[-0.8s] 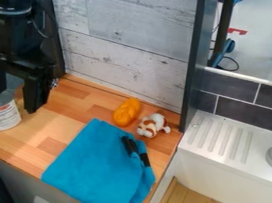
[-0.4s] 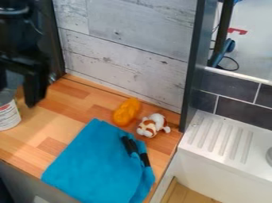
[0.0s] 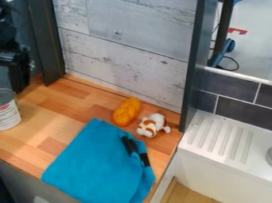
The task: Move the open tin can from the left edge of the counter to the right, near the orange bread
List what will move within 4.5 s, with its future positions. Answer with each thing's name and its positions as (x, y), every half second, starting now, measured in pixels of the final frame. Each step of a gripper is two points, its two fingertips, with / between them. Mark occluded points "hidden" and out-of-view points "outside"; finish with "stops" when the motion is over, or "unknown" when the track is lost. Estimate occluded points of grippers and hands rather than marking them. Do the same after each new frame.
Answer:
open tin can: (2, 110) (2, 110) (2, 110) (2, 110) (2, 110) (2, 110) (34, 106) (54, 104) (58, 104) (58, 104)
black robot gripper: (0, 81)/(17, 93) (0, 92)/(4, 99) (0, 100)/(0, 96) (0, 103)/(0, 98) (0, 106)/(1, 100) (0, 108)/(2, 102) (11, 103)/(44, 97) (36, 100)/(66, 93) (18, 79)/(52, 75) (3, 70)/(34, 78)

